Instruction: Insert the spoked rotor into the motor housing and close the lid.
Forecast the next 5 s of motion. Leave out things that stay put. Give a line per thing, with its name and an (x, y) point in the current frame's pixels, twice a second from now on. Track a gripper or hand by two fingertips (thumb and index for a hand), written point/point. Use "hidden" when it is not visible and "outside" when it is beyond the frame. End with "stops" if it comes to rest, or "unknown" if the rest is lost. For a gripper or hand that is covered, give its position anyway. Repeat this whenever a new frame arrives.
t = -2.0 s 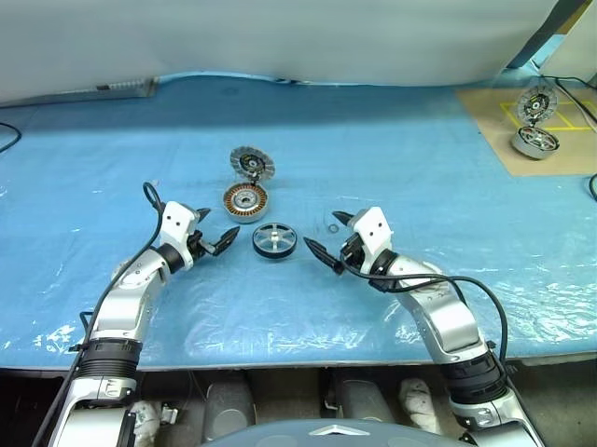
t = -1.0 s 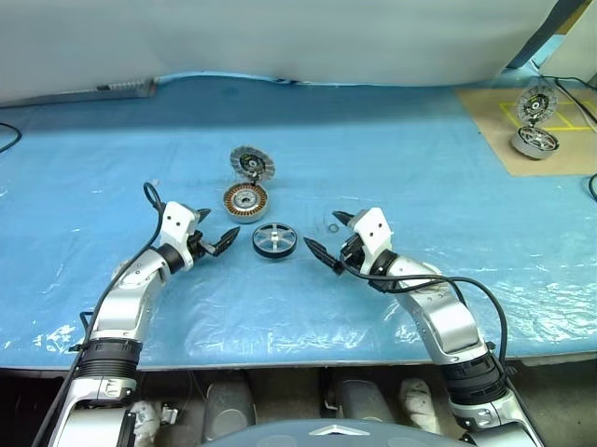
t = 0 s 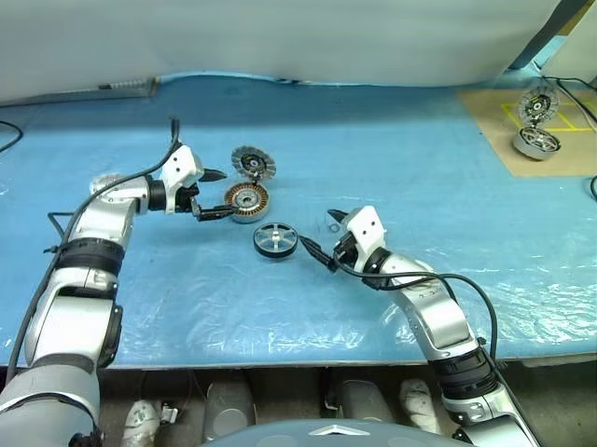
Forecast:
round gray motor lid: (254, 163) (257, 163) (262, 162) (263, 162) (264, 162) (266, 162) (266, 162) (266, 162) (266, 161) (258, 161) (260, 156)
left gripper: (227, 176)/(239, 210) (235, 184)/(240, 219) (242, 192)/(243, 226) (250, 187)/(252, 222) (253, 190)/(253, 225) (251, 193)/(253, 228) (257, 190)/(258, 225) (260, 193)/(259, 228) (262, 192)/(259, 227) (258, 195)/(256, 218) (261, 191)/(257, 215)
right gripper: (298, 236)/(327, 210) (301, 235)/(330, 210) (302, 235)/(331, 211) (304, 237)/(332, 214) (304, 239)/(334, 216) stops

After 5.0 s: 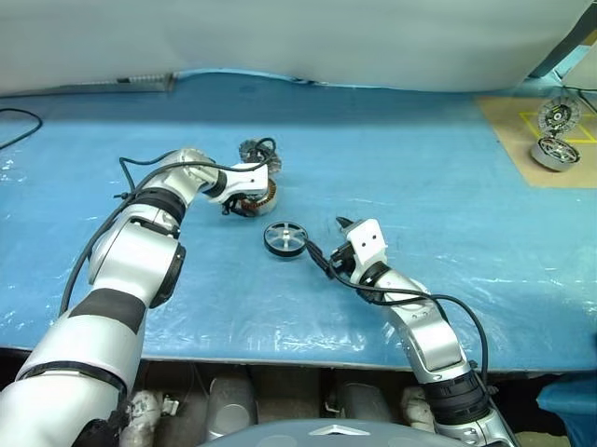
motor housing with copper windings: (256, 196) (280, 194) (298, 192) (317, 197) (320, 199) (322, 204) (322, 204) (320, 204) (320, 204) (315, 203) (314, 203)
round gray motor lid: (260, 156) (285, 153) (303, 151) (323, 155) (327, 157) (332, 162) (343, 169) (341, 169) (341, 169) (335, 168) (334, 168)
left gripper: (261, 191)/(257, 215) (288, 188)/(283, 211) (310, 186)/(301, 210) (329, 192)/(319, 215) (332, 195)/(322, 219) (334, 198)/(322, 223) (338, 196)/(324, 232) (318, 168)/(320, 193) (257, 180)/(257, 183) (246, 237)/(248, 238) (250, 240)/(252, 243)
right gripper: (304, 238)/(336, 218) (308, 240)/(340, 220) (314, 241)/(347, 223) (316, 243)/(350, 226) (317, 241)/(351, 224) (318, 239)/(352, 223) (317, 239)/(351, 222) (315, 237)/(349, 220) (326, 237)/(360, 223) (331, 232)/(367, 223) (330, 232)/(366, 223)

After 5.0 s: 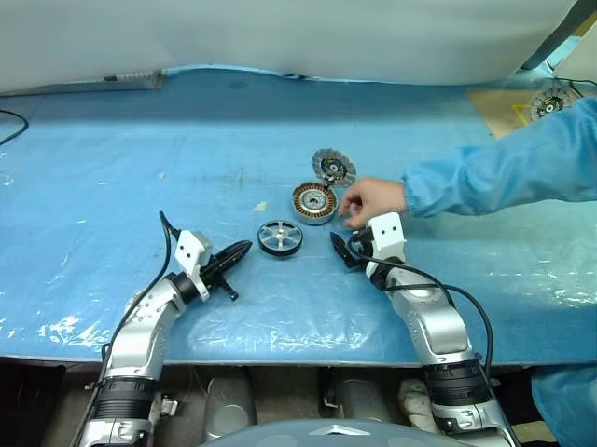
small ring washer: (341, 222) (319, 240) (317, 240) (317, 240) (325, 241) (322, 207) (307, 198) stops
right gripper: (330, 232)/(366, 223) (330, 239)/(367, 228) (311, 249)/(341, 231) (308, 241)/(334, 226) (323, 242)/(326, 238) (321, 208)/(325, 203) (305, 199)/(308, 195) (301, 200)/(309, 194) (293, 203)/(315, 189) (301, 201)/(307, 195) (304, 201)/(307, 198)
human hand: (345, 223)/(340, 214) (350, 213)/(347, 208) outside outside outside outside outside outside outside outside (584, 359)/(592, 366)

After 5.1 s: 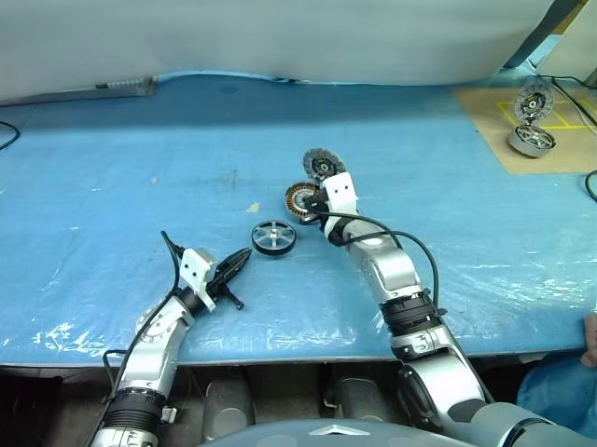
right gripper: (304, 201)/(307, 198) (304, 201)/(306, 198) (303, 201)/(306, 198) (302, 200)/(305, 197) (299, 200)/(302, 197) (298, 203)/(300, 200) (302, 210)/(309, 203) (286, 215)/(309, 197) (272, 233)/(292, 213) (265, 242)/(282, 225) (270, 240)/(283, 228)

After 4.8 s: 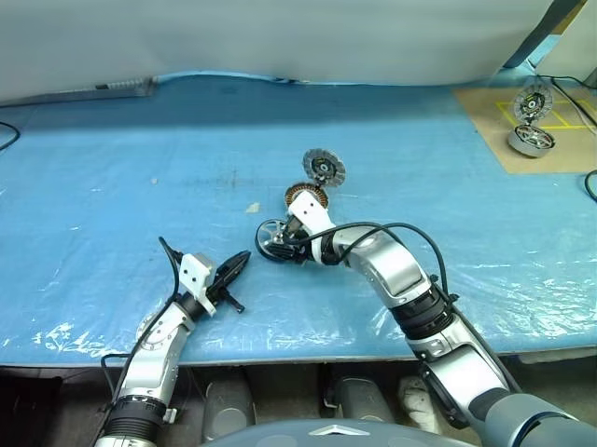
spoked rotor: (276, 240) (283, 225) (290, 209) (298, 193) (304, 191) (306, 197) stops
right gripper: (266, 247)/(279, 235) (276, 230)/(290, 218) (286, 213)/(300, 201) (294, 197)/(307, 186) (301, 194)/(313, 185) (302, 200)/(315, 190) (298, 203)/(318, 185) (300, 199)/(312, 189) (308, 197)/(312, 193) (319, 198)/(322, 196) (313, 199)/(316, 196)

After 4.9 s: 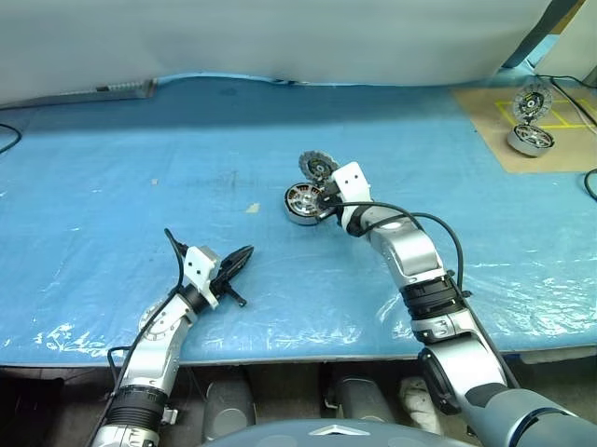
round gray motor lid: (320, 168) (322, 168) (324, 168) (325, 168) (316, 179) (308, 190) (304, 197) stops
left gripper: (252, 245)/(254, 248) (253, 246)/(255, 248) (254, 242)/(256, 244) (270, 227)/(272, 230) (271, 228)/(274, 231) (272, 229)/(275, 232) (272, 230)/(275, 232) (269, 229)/(272, 232) stops
right gripper: (317, 198)/(320, 196) (297, 200)/(299, 197) (304, 199)/(307, 196) (363, 196)/(366, 193) (338, 191)/(341, 188) (313, 186)/(315, 183) (295, 181)/(300, 176) (289, 186)/(305, 178) (286, 199)/(311, 187) stops

